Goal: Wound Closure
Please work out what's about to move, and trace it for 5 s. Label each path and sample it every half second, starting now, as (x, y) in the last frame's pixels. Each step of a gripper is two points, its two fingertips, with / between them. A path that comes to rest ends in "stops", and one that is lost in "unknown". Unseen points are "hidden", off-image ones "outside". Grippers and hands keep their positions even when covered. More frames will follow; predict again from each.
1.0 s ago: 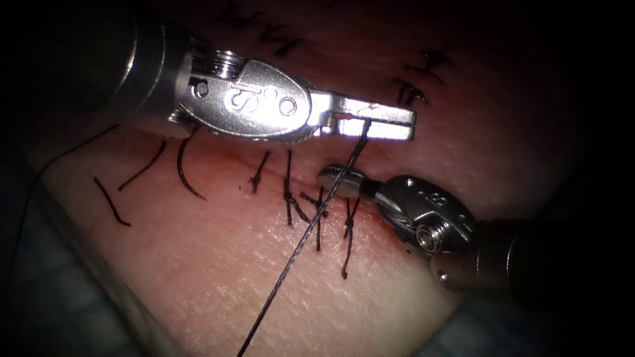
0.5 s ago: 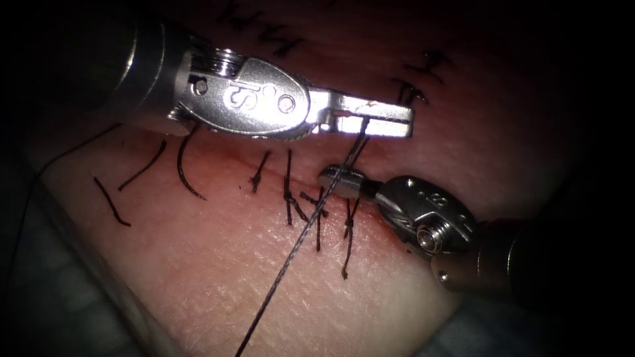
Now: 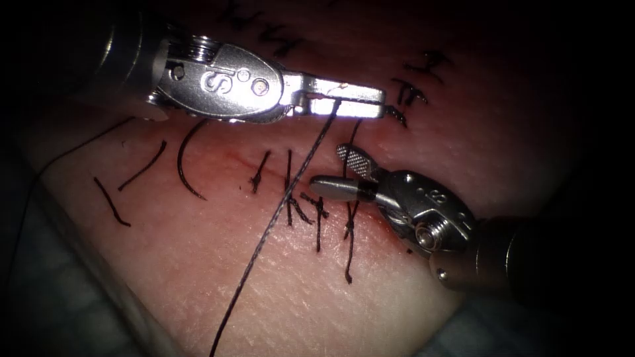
long black suture thread: (282, 208) (245, 175) (227, 141) (224, 134) (224, 133) (224, 133) (225, 133) (227, 134) (237, 134) (312, 147) (419, 188)
left gripper: (384, 96)/(382, 111) (355, 44)/(354, 59) (339, 7)/(338, 19) (337, 0)/(336, 10) (337, 0)/(336, 9) (339, 0)/(338, 7) (343, 0)/(342, 6) (346, 0)/(345, 6) (351, 0)/(350, 8) (412, 12)/(411, 28) (494, 70)/(495, 85)
right gripper: (340, 148)/(311, 183) (348, 158)/(320, 195) (325, 174)/(302, 218) (320, 164)/(298, 212) (310, 164)/(288, 212) (304, 162)/(280, 210) (294, 164)/(278, 195) (291, 164)/(282, 179) (348, 138)/(321, 186) (451, 129)/(424, 171) (548, 128)/(520, 163)

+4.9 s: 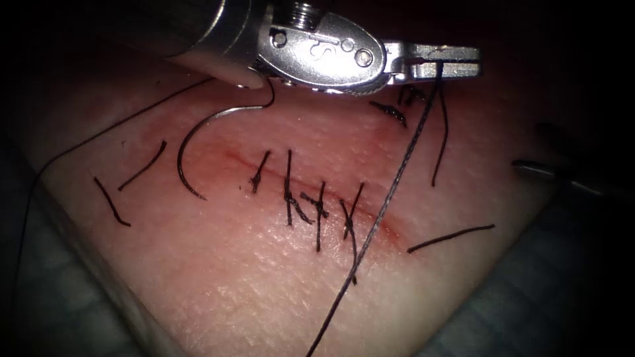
long black suture thread: (399, 178) (500, 228) hidden (498, 314) (494, 299) stops
left gripper: (479, 54)/(479, 69) (555, 134)/(556, 147) (556, 268)/(556, 295) (502, 253)/(504, 340) (434, 247)/(442, 334) (360, 233)/(365, 325) (316, 226)/(312, 316) (322, 231)/(311, 318) (356, 240)/(342, 321) (372, 252)/(361, 307) (374, 275)/(372, 285)
right gripper: (541, 128)/(513, 164) (575, 130)/(549, 163) outside outside (570, 128)/(542, 164) (533, 125)/(502, 163) (482, 119)/(459, 164) (454, 119)/(437, 169) (446, 122)/(433, 174) (446, 125)/(433, 177) (446, 128)/(433, 179)

